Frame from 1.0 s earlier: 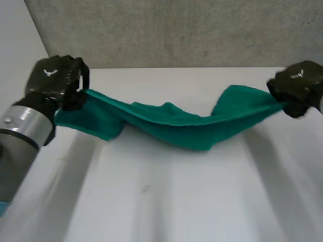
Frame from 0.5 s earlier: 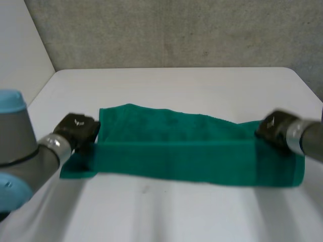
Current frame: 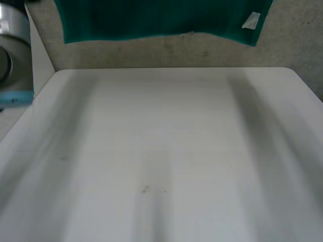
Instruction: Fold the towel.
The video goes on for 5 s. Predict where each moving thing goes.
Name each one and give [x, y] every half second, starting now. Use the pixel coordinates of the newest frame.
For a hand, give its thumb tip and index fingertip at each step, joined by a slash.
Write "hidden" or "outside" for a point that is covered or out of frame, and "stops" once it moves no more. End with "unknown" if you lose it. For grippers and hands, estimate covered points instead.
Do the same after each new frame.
green towel: [163, 8] [161, 118] [171, 159] [172, 148] [176, 147] [186, 147] [204, 150] [192, 153] [184, 151] [179, 151] [178, 153]
left robot hand: outside [81, 135]/[85, 124] [81, 171]/[91, 156] [103, 123]/[111, 102] [106, 126]/[118, 93] [101, 139]/[115, 99] [96, 138]/[110, 94] [144, 154]/[155, 113] [121, 152]/[129, 109] [121, 151]/[129, 107] [155, 154]/[167, 108]
right robot hand: outside [257, 138]/[248, 125] [274, 170]/[261, 155] [263, 129]/[252, 107] [273, 133]/[264, 105] [302, 151]/[295, 139] [226, 108]/[211, 92] [215, 128]/[204, 110] [181, 132]/[166, 116] [175, 143]/[157, 122] [211, 165]/[192, 126]

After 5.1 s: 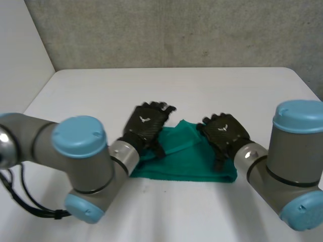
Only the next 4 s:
green towel: [178, 154] [177, 153] [177, 153] [176, 153] [176, 153] [171, 156] [164, 159] stops
left robot hand: [161, 155]/[174, 108] [153, 159]/[164, 117] [144, 163]/[154, 126] [135, 167]/[144, 136] [126, 171]/[133, 149] [118, 164]/[124, 137] [109, 154]/[116, 118] [127, 163]/[130, 127] [147, 176]/[147, 144]
right robot hand: [218, 169]/[199, 127] [223, 173]/[206, 134] [229, 177]/[214, 142] [231, 181]/[218, 148] [229, 185]/[217, 152] [196, 191]/[180, 163] [155, 197]/[134, 176] [163, 185]/[145, 158] [188, 171]/[176, 135]

